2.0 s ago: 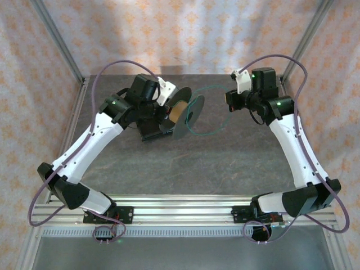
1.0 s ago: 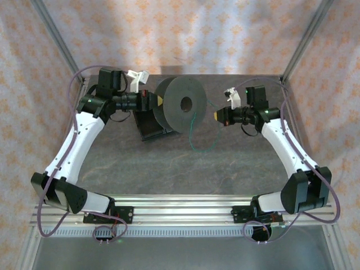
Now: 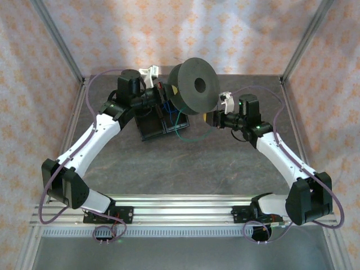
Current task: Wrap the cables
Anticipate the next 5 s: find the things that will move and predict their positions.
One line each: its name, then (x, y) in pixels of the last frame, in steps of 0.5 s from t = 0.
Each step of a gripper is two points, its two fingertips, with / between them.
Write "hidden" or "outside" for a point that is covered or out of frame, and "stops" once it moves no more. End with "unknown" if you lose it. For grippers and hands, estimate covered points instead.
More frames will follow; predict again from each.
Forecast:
dark grey spool: (193, 87) (189, 89) (187, 92) (186, 88) (187, 90) (187, 90) (186, 92) (183, 95) (185, 101) (198, 109) (212, 117)
green cable: (190, 119) (191, 112) (190, 110) (188, 109) (185, 106) (184, 107) (182, 110) (182, 115) (184, 116) (196, 105) (218, 96)
robot's left gripper: (175, 89)/(175, 89) (171, 90)/(171, 90) (172, 94)/(172, 94) (170, 91)/(171, 91) (172, 93)/(172, 93) (172, 94)/(172, 94) (171, 94)/(171, 94) (170, 96)/(170, 96) (171, 99)/(171, 99) (186, 108)/(186, 108) (200, 115)/(200, 115)
robot's right gripper: (204, 116)/(209, 114) (206, 116)/(217, 114) (206, 124)/(216, 122) (201, 132)/(211, 129) (194, 124)/(202, 122) (190, 122)/(195, 120) (189, 123)/(189, 123) (178, 121)/(178, 121) (180, 107)/(180, 107) (192, 80)/(192, 80) (228, 67)/(228, 67)

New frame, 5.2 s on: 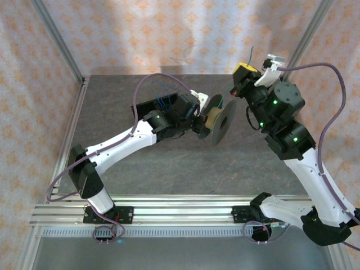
dark grey spool: (217, 119) (221, 126) (218, 125) (219, 110) (215, 90) (212, 82) (211, 83) (211, 86) (209, 92) (206, 97) (208, 103)
green cable: (228, 93) (234, 97) (234, 99) (235, 97) hidden hidden hidden hidden hidden (200, 106) (204, 107)
robot's left gripper: (204, 117)/(204, 117) (207, 123)/(207, 123) (202, 121)/(203, 122) (200, 111)/(200, 111) (193, 92)/(193, 92) (192, 89)/(192, 89) (191, 90)/(191, 89) (192, 92)/(192, 92) (184, 90)/(185, 89) (188, 93)/(188, 93) (194, 97)/(194, 97)
robot's right gripper: (239, 64)/(239, 64) (252, 64)/(252, 64) (262, 72)/(262, 72) (256, 84)/(256, 84) (248, 88)/(248, 88) (246, 87)/(246, 87) (230, 93)/(230, 93) (222, 100)/(222, 100) (215, 110)/(215, 110) (204, 120)/(204, 120) (200, 120)/(200, 120)

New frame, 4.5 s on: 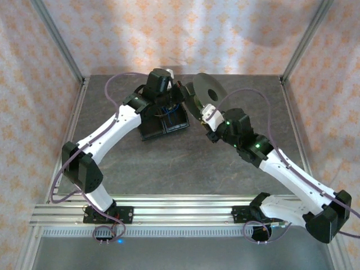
dark grey spool: (206, 97) (208, 103) (206, 105) (206, 108) (207, 111) (197, 123) (187, 121) (188, 120) (189, 120) (191, 113) (193, 103)
green cable: (200, 106) (204, 107) (204, 108) (204, 110) (205, 113) (196, 123) (182, 120) (180, 117) (181, 117) hidden hidden
robot's left gripper: (187, 93)/(187, 93) (194, 97)/(194, 97) (197, 96)/(197, 96) (198, 99)/(199, 99) (201, 99)/(201, 99) (189, 110)/(189, 110) (176, 108)/(176, 108) (175, 106)/(175, 106) (176, 106)/(176, 106) (176, 105)/(176, 105) (171, 99)/(172, 99)
robot's right gripper: (204, 119)/(204, 119) (200, 120)/(200, 120) (197, 119)/(200, 119) (194, 124)/(202, 123) (195, 122)/(200, 122) (197, 117)/(207, 116) (224, 112)/(234, 117) (217, 122)/(222, 128) (214, 126)/(218, 131) (213, 128)/(214, 130) (217, 128)/(217, 128)

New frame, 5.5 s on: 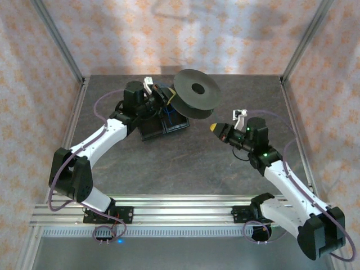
dark grey spool: (195, 94) (199, 95) (203, 96) (206, 99) (209, 101) (211, 102) (208, 105) (199, 113) (200, 121) (205, 132) (211, 126)
green cable: hidden hidden (199, 96) (205, 99) (209, 101) (211, 102) (208, 105) (199, 113) (199, 121) (206, 131) (210, 127)
robot's left gripper: (174, 92)/(174, 92) (180, 94)/(180, 93) (191, 93)/(191, 93) (195, 93)/(195, 93) (197, 96)/(197, 96) (200, 97)/(201, 97) (196, 96)/(196, 96) (188, 102)/(188, 102) (190, 107)/(190, 107) (200, 118)/(200, 118) (202, 115)/(202, 115)
robot's right gripper: (212, 127)/(212, 127) (200, 126)/(200, 126) (198, 120)/(198, 120) (202, 114)/(202, 114) (205, 114)/(205, 114) (207, 115)/(207, 117) (205, 116)/(209, 128) (202, 119)/(215, 131) (228, 122)/(247, 134) (232, 130)/(250, 143) (232, 130)/(249, 142)

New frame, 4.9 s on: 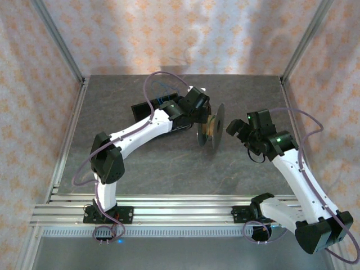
dark grey spool: (210, 126) (216, 127) (223, 131) (228, 128) stops
robot's left gripper: (202, 113)/(202, 113) (200, 123)/(200, 123) (190, 134)/(202, 126) (173, 125)/(192, 119) (139, 95)/(159, 90) (146, 100)/(154, 96) (157, 106)/(162, 103) (160, 106)/(164, 103) (164, 106)/(168, 103) (166, 107)/(170, 103) (169, 104)/(173, 102)
robot's right gripper: (232, 129)/(249, 142) (231, 130)/(248, 143) (229, 128)/(246, 141) (226, 128)/(242, 140) (218, 125)/(232, 134) (216, 128)/(228, 136) (215, 130)/(226, 136) stops

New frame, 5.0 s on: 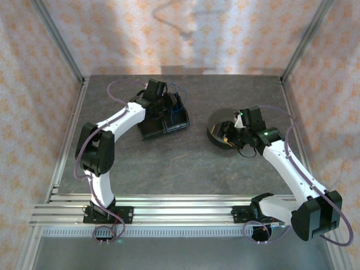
blue cable: (173, 100) (174, 100) (175, 99) (178, 96) (185, 95) (192, 106) (196, 113) (196, 117) (197, 116) (195, 121) (208, 121)
robot's left gripper: (168, 103)/(173, 101) (168, 105)/(173, 103) (172, 107)/(172, 107) (172, 90)/(172, 90) (178, 101)/(178, 101) (188, 112)/(189, 112) (190, 118)/(191, 118) (192, 120)/(192, 120) (190, 123)/(190, 123) (165, 119)/(165, 119) (146, 105)/(146, 105)
robot's right gripper: (214, 132)/(225, 139) (214, 132)/(225, 139) (214, 132)/(225, 139) (214, 126)/(225, 133) (210, 110)/(218, 116) (210, 81)/(218, 87) (208, 84)/(215, 91) (203, 95)/(206, 98) (207, 98)/(207, 98) (244, 106)/(244, 106) (276, 119)/(276, 119)

